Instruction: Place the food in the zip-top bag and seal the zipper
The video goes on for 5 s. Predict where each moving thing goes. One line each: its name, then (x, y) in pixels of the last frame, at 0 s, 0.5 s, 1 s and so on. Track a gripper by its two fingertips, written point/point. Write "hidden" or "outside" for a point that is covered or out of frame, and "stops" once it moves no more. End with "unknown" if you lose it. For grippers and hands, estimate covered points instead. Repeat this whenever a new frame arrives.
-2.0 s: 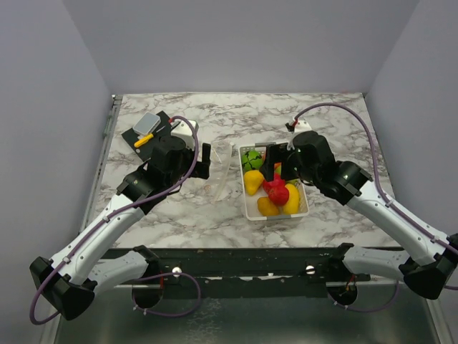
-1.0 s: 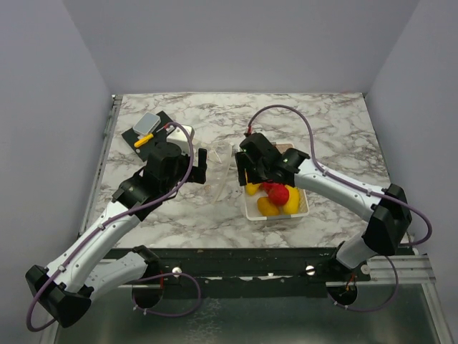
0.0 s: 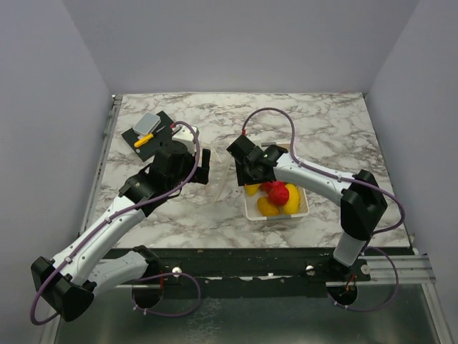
white plastic basket: (273, 182) (273, 182) (280, 181) (293, 183) stops
red apple: (278, 195) (278, 195) (282, 198) (294, 201) stops
red apple: (273, 183) (273, 183) (278, 183) (291, 186) stops
yellow pear: (253, 181) (253, 181) (258, 181) (272, 182) stops
orange-yellow oval fruit: (268, 206) (268, 206) (268, 209) (278, 211) stops
long yellow mango: (291, 199) (291, 199) (298, 199) (310, 203) stops
round orange: hidden hidden (280, 158) (295, 161) hidden hidden hidden hidden hidden hidden (295, 161)
robot's left gripper: (183, 161)/(209, 167) (184, 162)/(210, 168) (184, 163)/(210, 169) (184, 163)/(210, 169) (185, 165)/(211, 169) (182, 165)/(208, 168) (183, 168)/(207, 169) (190, 165)/(210, 164) (192, 156)/(215, 159) (193, 148)/(215, 156) (203, 149)/(225, 154)
robot's right gripper: (242, 182)/(255, 180) (242, 186)/(248, 186) (251, 184)/(251, 184) (265, 184)/(265, 184) (259, 178)/(270, 178) (241, 167)/(258, 168) (237, 170)/(257, 171) (242, 172)/(263, 173) (244, 177)/(265, 178) (244, 178)/(266, 178) (251, 179)/(272, 179)

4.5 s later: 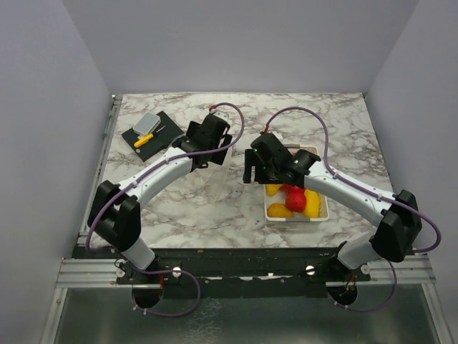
clear zip-top bag: (209, 171) (209, 171) (206, 169) (198, 166) (201, 165) (212, 165) (217, 166) (221, 168) (223, 168) (226, 168) (233, 164)
robot's left gripper: (193, 146)/(216, 155) (204, 150)/(225, 155) (208, 156)/(223, 158) (213, 157)/(213, 157) (214, 151)/(214, 151) (219, 150)/(219, 150) (220, 153)/(220, 153) (222, 156)/(222, 156) (223, 155)/(223, 155) (223, 155)/(223, 155) (215, 156)/(224, 153)
robot's right gripper: (245, 178)/(266, 178) (251, 179)/(273, 180) (254, 181)/(276, 182) (255, 181)/(277, 182) (256, 180)/(277, 181) (250, 169)/(267, 170) (242, 167)/(257, 167) (238, 164)/(250, 164) (239, 164)/(246, 164) (243, 163)/(243, 163) (246, 157)/(246, 157)

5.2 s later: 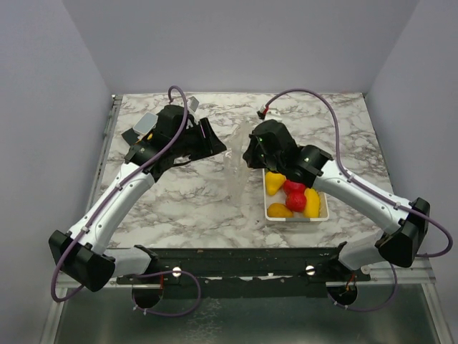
clear zip-top bag: (237, 162) (235, 161) (232, 162) (232, 162) (231, 162) (227, 165) (222, 166) (214, 167) (207, 172) (206, 174) (207, 176)
robot's left gripper: (215, 150)/(226, 147) (216, 149)/(228, 145) (219, 153)/(233, 150) (217, 154)/(232, 152) (218, 155)/(227, 154) (214, 153)/(216, 153) (202, 149)/(202, 149) (192, 143)/(192, 143) (205, 150)/(205, 150) (213, 163)/(213, 163) (211, 164)/(211, 164)
robot's right gripper: (245, 156)/(245, 156) (242, 154)/(242, 154) (236, 155)/(236, 155) (235, 155)/(235, 155) (236, 155)/(236, 155) (238, 158)/(238, 158) (240, 163)/(240, 163) (227, 160)/(227, 160) (213, 167)/(213, 167) (227, 172)/(227, 172) (241, 184)/(241, 184)

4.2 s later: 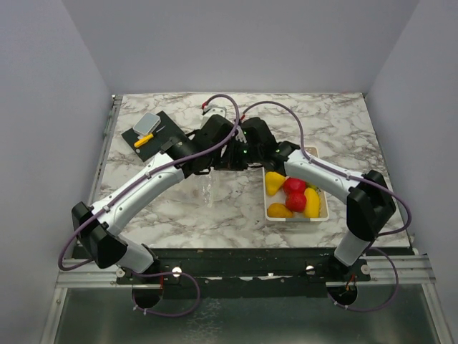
robot's left gripper: (210, 155)/(210, 155) (213, 165)/(213, 165) (209, 161)/(209, 161) (206, 158)/(206, 158) (204, 163)/(204, 163) (205, 165)/(205, 165) stops
robot's right gripper: (216, 168)/(216, 168) (234, 178)/(234, 178) (241, 184)/(241, 184) (238, 179)/(238, 179) (236, 177)/(239, 178) (236, 168)/(251, 169) (261, 177)/(280, 178) (285, 192)/(311, 197) (289, 197)/(314, 205) (285, 196)/(308, 204) (290, 197)/(304, 202)

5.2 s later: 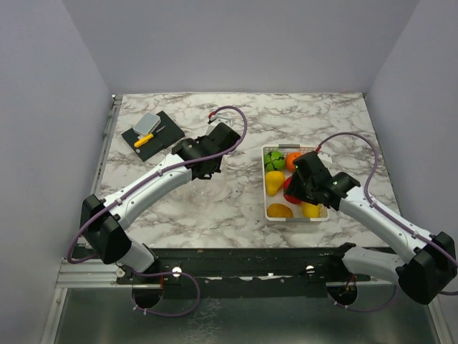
red apple: (293, 194) (268, 182) (243, 169) (227, 171) (190, 184) (180, 186) stops
robot's right gripper: (289, 191)/(303, 196) (267, 171)/(279, 173) (239, 167)/(249, 168) (222, 171)/(232, 172) (216, 173)/(234, 175) (226, 168)/(245, 170) (256, 165)/(278, 168) (269, 161)/(292, 166) (272, 157)/(293, 166) (269, 151)/(289, 163) (267, 154)/(286, 165)

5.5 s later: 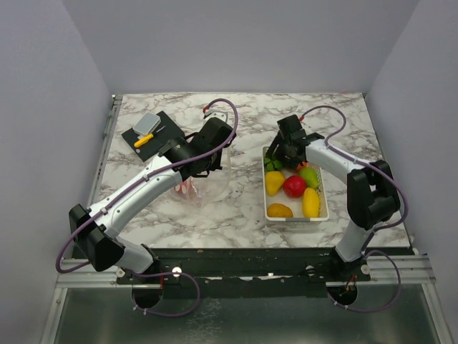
clear zip-top bag: (202, 180) (202, 180) (202, 180) (203, 180) (206, 179) (209, 178) (212, 178) (214, 178) stops
red apple: (184, 186) (184, 186) (184, 186) (185, 186) (189, 185) (192, 185) (194, 186) (195, 186) (197, 186) stops
small green watermelon: (274, 161) (279, 157) (276, 156) (262, 162) (242, 170) (234, 172) (227, 175) (220, 180) (213, 185) stops
robot's left gripper: (213, 160)/(213, 160) (213, 161)/(213, 161) (213, 161)/(213, 161) (214, 161)/(214, 161) (216, 158)/(216, 158) (219, 157)/(219, 157) stops
robot's right gripper: (270, 157)/(284, 165) (276, 151)/(291, 159) (274, 152)/(289, 156) (262, 161)/(274, 159) (243, 170)/(253, 165) (228, 174)/(239, 168) (225, 170)/(238, 167) (225, 163)/(240, 162) (225, 160)/(245, 159) (233, 157)/(254, 156) (254, 160)/(278, 160)

